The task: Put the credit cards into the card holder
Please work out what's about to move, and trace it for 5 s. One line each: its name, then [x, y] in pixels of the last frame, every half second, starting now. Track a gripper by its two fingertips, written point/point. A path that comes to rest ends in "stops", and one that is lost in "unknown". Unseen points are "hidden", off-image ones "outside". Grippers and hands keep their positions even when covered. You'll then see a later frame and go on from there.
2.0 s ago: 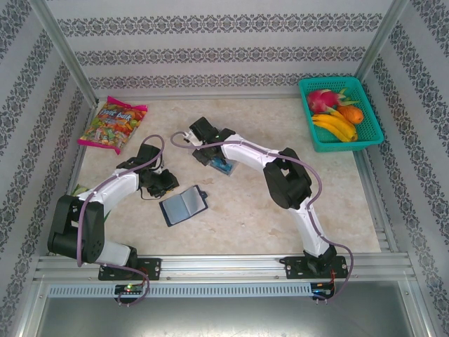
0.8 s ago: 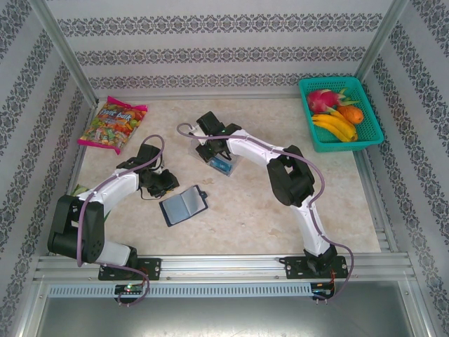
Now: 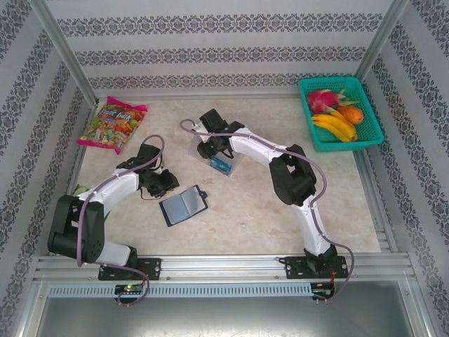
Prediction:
clear plastic card organizer tray: [216, 147] [216, 147] [216, 147] [216, 147] [218, 149] [222, 150] [224, 151] [225, 151] [229, 147] [234, 142] [235, 142]
teal credit card: hidden [232, 140] hidden hidden hidden [237, 143] [239, 143] [239, 143] [244, 141] [249, 139] [250, 138]
robot's left gripper: [173, 189]/[177, 187] [173, 189]/[177, 187] [173, 174]/[177, 172] [179, 136]/[183, 133] [189, 140]/[193, 138] [190, 153]/[194, 151] [193, 153]/[196, 150] stops
robot's right gripper: [204, 152]/[208, 149] [200, 152]/[206, 146] [211, 153]/[217, 147] [222, 161]/[229, 156] [227, 160]/[235, 156] [226, 163]/[234, 156] [223, 166]/[228, 158] [226, 167]/[232, 159] [229, 165]/[233, 159] [232, 160]/[234, 157] [234, 159]/[238, 154]

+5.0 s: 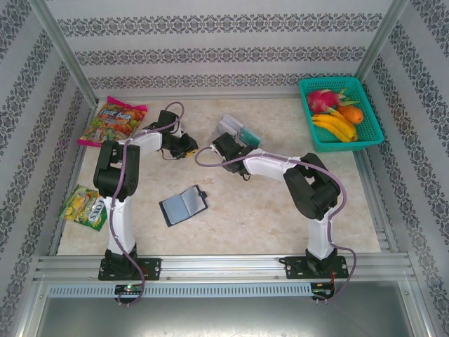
clear plastic card organizer tray: [235, 142] [236, 141] [236, 141] [237, 140] [237, 140] [237, 140] [238, 141] [238, 143] [230, 154] [226, 157] [226, 157]
teal credit card: [250, 138] [250, 137] hidden hidden [252, 136] [252, 136] [253, 136] [253, 138] [245, 147] [242, 150] [241, 150]
robot's left gripper: [194, 152]/[197, 150] [194, 152]/[197, 150] [194, 152]/[197, 150] [197, 137]/[200, 135] [208, 112]/[212, 108] [217, 119]/[221, 114] [216, 124]/[220, 120] [210, 137]/[215, 132] [201, 144]/[207, 139] [192, 140]/[197, 136] [185, 152]/[192, 149]
robot's right gripper: [234, 159]/[238, 154] [234, 157]/[238, 153] [235, 154]/[236, 153] [235, 149]/[242, 144] [268, 144]/[275, 145] [273, 150]/[280, 154] [251, 125]/[256, 128] [239, 128]/[242, 132] [226, 139]/[228, 143] [230, 136]/[234, 140] [248, 127]/[259, 125]

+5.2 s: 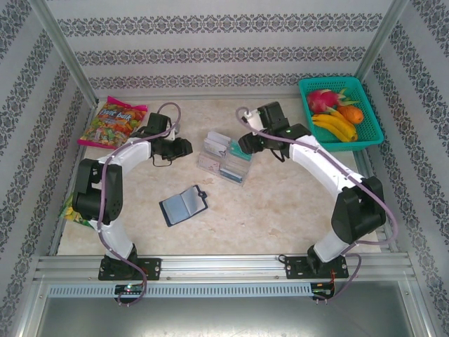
robot's left gripper: [184, 154]/[191, 152] [186, 160]/[193, 157] [192, 159]/[199, 156] [193, 166]/[200, 164] stops
robot's right gripper: [244, 143]/[256, 137] [244, 155]/[254, 145] [244, 153]/[254, 143] [243, 151]/[253, 141] [243, 150]/[252, 141] [241, 154]/[248, 145] [242, 153]/[248, 145] [242, 151]/[249, 144] [243, 149]/[248, 144] [242, 149]/[250, 141] [243, 147]/[251, 138]

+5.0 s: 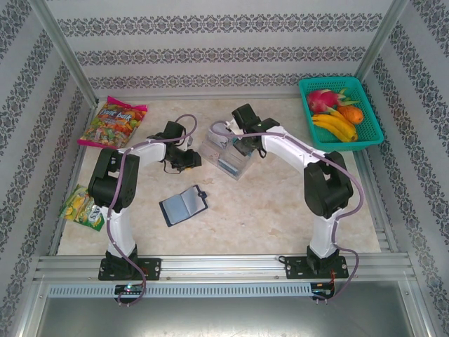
teal credit card: [242, 146] [243, 146] [243, 146] [244, 144] [244, 143] [245, 141] [244, 135] [245, 133] [223, 156] [201, 180] [187, 195]
robot's left gripper: [192, 167]/[199, 165] [192, 167]/[199, 165] [192, 167]/[199, 165] [192, 167]/[199, 165] [192, 167]/[199, 165] [192, 167]/[199, 165] [191, 166]/[198, 164] [189, 159]/[197, 158] [172, 177]/[180, 176] [169, 202]/[176, 200] [169, 209]/[176, 206]
robot's right gripper: [243, 147]/[251, 138] [244, 146]/[253, 138] [245, 145]/[253, 137] [246, 143]/[252, 137] [248, 141]/[251, 138] [249, 140]/[251, 138] [251, 137]/[252, 136] [249, 137]/[249, 136] [224, 171]/[225, 170] [190, 193]/[191, 193] [194, 197]/[194, 197]

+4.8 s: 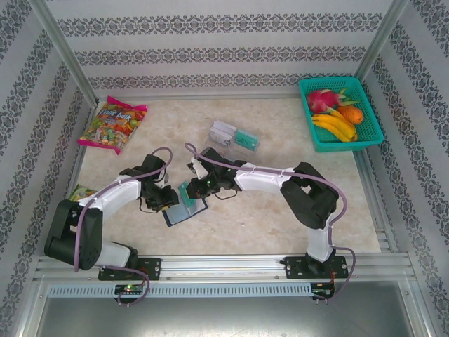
robot's right gripper: [188, 195]/[189, 195] [198, 198]/[199, 198] [189, 203]/[189, 202] [189, 201]/[189, 201] [185, 199]/[186, 199] [187, 202]/[188, 202] [190, 202]/[191, 203] stops

